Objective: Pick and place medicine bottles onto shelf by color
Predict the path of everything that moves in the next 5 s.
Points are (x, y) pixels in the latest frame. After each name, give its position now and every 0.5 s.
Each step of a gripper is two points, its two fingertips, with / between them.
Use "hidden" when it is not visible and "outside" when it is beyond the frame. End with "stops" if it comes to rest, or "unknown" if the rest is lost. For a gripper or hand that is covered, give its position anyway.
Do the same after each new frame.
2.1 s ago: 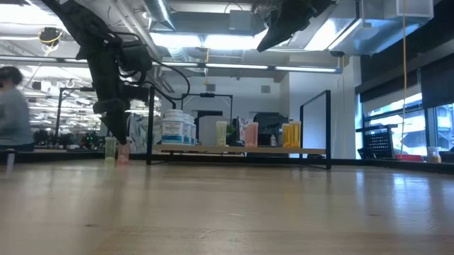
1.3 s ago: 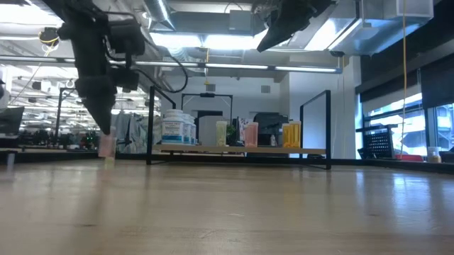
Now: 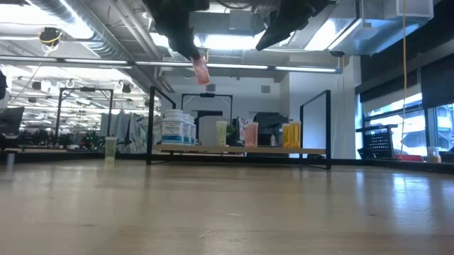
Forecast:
pink pill bottle: (201, 70) (202, 79) (221, 74) (242, 84) (253, 120) (254, 127) (252, 131) (256, 132) (258, 133) (256, 133) (250, 133)
robot's left gripper: (200, 60)/(199, 57) (202, 74)/(201, 71) (218, 64)/(217, 61) (247, 71)/(246, 70) (252, 111)/(252, 111) (254, 118)/(254, 118) (252, 121)/(252, 122) (254, 121)/(253, 122) (257, 126)/(257, 127) (253, 127)/(253, 128) (253, 126)/(252, 129)
robot's right gripper: (259, 39)/(255, 44) (263, 40)/(259, 45) (294, 15)/(288, 24) (303, 16)/(297, 26) (312, 16)/(305, 26) stops

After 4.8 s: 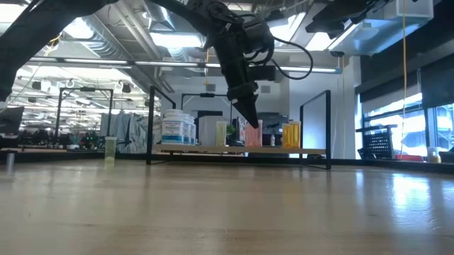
pink pill bottle: (255, 133) (242, 133) (241, 151) (240, 162) stops
robot's left gripper: (253, 127)/(252, 128) (253, 127)/(252, 129) (244, 124)/(244, 126) (232, 128)/(232, 128) (232, 145)/(232, 146) (234, 147)/(235, 149) (232, 150)/(233, 153) (232, 155)/(234, 158) (231, 160)/(232, 164) stops

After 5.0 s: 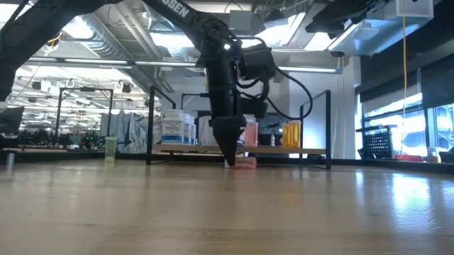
pink pill bottle: (240, 162) (235, 147) (221, 129) (204, 116) (197, 113) (199, 113) (199, 112) (203, 102) (203, 99) stops
robot's left gripper: (231, 162)/(232, 164) (227, 160)/(228, 162) (210, 123)/(209, 124) (191, 113)/(188, 113) (187, 111)/(184, 111) (189, 111)/(186, 111) (190, 110)/(188, 111) (195, 101)/(193, 101) (195, 97)/(192, 97) (197, 98)/(193, 97) (199, 98)/(194, 97)
robot's right gripper: (311, 15)/(305, 25) (311, 15)/(305, 25) (311, 15)/(305, 25) (311, 15)/(305, 25) (311, 15)/(305, 25) (310, 13)/(303, 23) (327, 19)/(312, 28) (262, 58)/(259, 61) (227, 88)/(227, 87) (216, 82)/(215, 83) (220, 86)/(218, 90)

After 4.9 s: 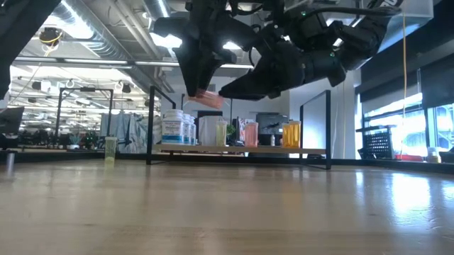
pink pill bottle: (206, 98) (197, 98) (191, 105) (192, 134) (194, 163) stops
robot's left gripper: (199, 98)/(194, 97) (195, 99)/(191, 98) (181, 97)/(176, 95) (170, 117)/(166, 115) (184, 161)/(181, 161) (186, 167)/(182, 167) (186, 167)/(184, 168) (190, 168)/(185, 170) (189, 143)/(181, 144) (169, 102)/(162, 102) (172, 129)/(167, 130)
robot's right gripper: (220, 84)/(217, 88) (221, 96)/(220, 97) (247, 128)/(241, 129) (302, 115)/(286, 121) (299, 92)/(291, 95) (296, 91)/(289, 93) (296, 90)/(288, 92) (296, 90)/(288, 92) (296, 90)/(288, 92) (291, 85)/(284, 87) (289, 83)/(282, 85)

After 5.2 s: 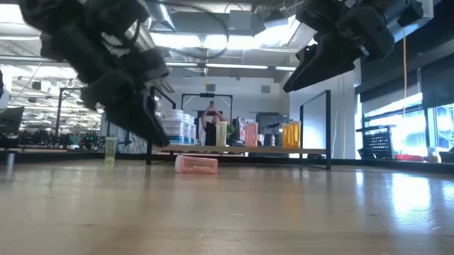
pink pill bottle: (196, 164) (196, 164) (196, 164) (196, 164) (196, 164) (196, 160) (195, 153) (194, 145) (169, 131) (151, 130) (149, 136)
robot's left gripper: (170, 140)/(165, 140) (171, 140)/(165, 139) (179, 151)/(174, 151) (182, 160)/(178, 162) (182, 165)/(177, 167) (183, 163)/(179, 165) (182, 163)/(180, 164) (181, 154)/(179, 153) (164, 117)/(161, 116) (139, 112)/(133, 111) (134, 130)/(127, 130)

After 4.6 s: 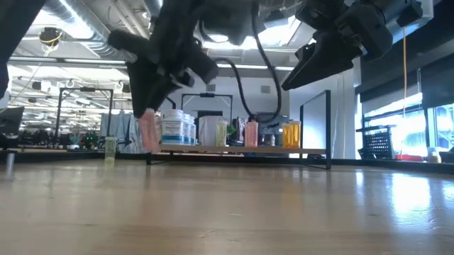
pink pill bottle: (148, 130) (149, 137) (150, 144) (151, 152) stops
robot's left gripper: (137, 115)/(130, 114) (134, 132)/(127, 132) (136, 136)/(129, 136) (140, 136)/(127, 136) (144, 119)/(132, 118) (156, 72)/(148, 74) (137, 37)/(133, 39) (85, 51)/(82, 54) (75, 84)/(73, 88) (95, 108)/(97, 110) (95, 125)/(99, 128)
robot's right gripper: (287, 80)/(280, 83) (287, 80)/(280, 83) (287, 80)/(280, 83) (287, 80)/(280, 83) (287, 80)/(280, 83) (286, 79)/(279, 82) (285, 78)/(279, 81) (280, 72)/(274, 75) (264, 37)/(259, 46) (236, 36)/(234, 43) (194, 69)/(191, 72)

